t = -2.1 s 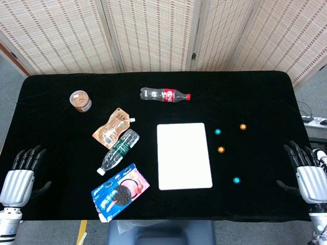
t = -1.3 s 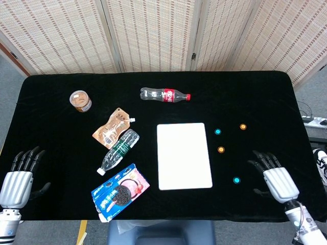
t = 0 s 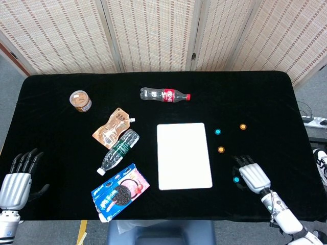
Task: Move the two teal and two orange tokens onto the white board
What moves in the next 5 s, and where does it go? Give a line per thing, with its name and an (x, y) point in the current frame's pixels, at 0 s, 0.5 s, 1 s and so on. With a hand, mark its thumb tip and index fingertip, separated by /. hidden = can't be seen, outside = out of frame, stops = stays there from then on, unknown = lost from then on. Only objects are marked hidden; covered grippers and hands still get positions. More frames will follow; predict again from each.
teal round token: (236, 180) (234, 178) (216, 175) (187, 174) (181, 175) stops
teal round token: (218, 132) (218, 132) (218, 132) (218, 132) hidden hidden (218, 132) (218, 132) (218, 132) (216, 132) (205, 143)
right robot hand: (237, 183)/(234, 175) (234, 182)/(231, 173) (216, 179)/(213, 171) (189, 178)/(182, 170) (195, 165)/(188, 154) (212, 145)/(207, 130) (219, 136)/(216, 126) (220, 135)/(217, 128) (219, 135)/(217, 128) (217, 136)/(214, 128) (206, 147)/(202, 140)

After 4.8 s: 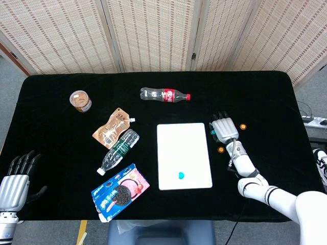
teal round token: (214, 132) (193, 160) (191, 169) (190, 174) stops
orange round token: (221, 150) (221, 150) (221, 150) (221, 150) (221, 150) hidden (221, 150) (221, 150) (221, 150) (214, 150) (179, 159)
right robot hand: (214, 136)/(211, 128) (195, 164)/(189, 157) (193, 172)/(186, 165) (193, 178)/(182, 168) (198, 172)/(185, 158) (218, 152)/(211, 141) (223, 154)/(219, 145) (222, 154)/(219, 145) (222, 153)/(219, 145) (216, 154)/(211, 146) (182, 162)/(176, 156)

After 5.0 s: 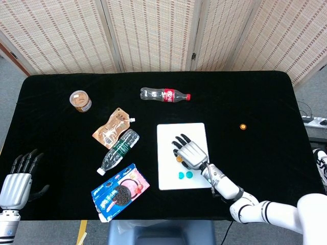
orange round token: (243, 127) (243, 127) (243, 127) (243, 127) (243, 127) (243, 127) (243, 127) (243, 128) (240, 127) (205, 141) (186, 156)
right robot hand: (182, 162)/(176, 156) (179, 163)/(171, 155) (186, 158)/(176, 145) (216, 139)/(210, 124) (237, 135)/(235, 122) (245, 132)/(245, 122) (243, 131)/(244, 122) (244, 132)/(244, 123) (240, 131)/(241, 122) (206, 145)/(202, 138) (189, 159)/(182, 153)

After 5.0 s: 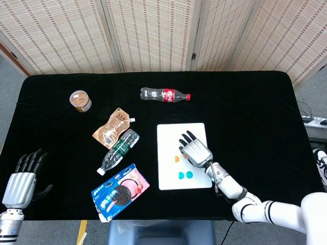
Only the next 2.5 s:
left robot hand: (52, 185)/(48, 153) (52, 186)/(46, 154) (51, 186)/(45, 154) (51, 183)/(45, 150) (52, 180)/(44, 148) (52, 179)/(43, 148)
right robot hand: (189, 159)/(182, 153) (187, 161)/(179, 154) (186, 162)/(177, 152) (213, 149)/(206, 130) (247, 154)/(246, 127) (265, 170)/(267, 142)

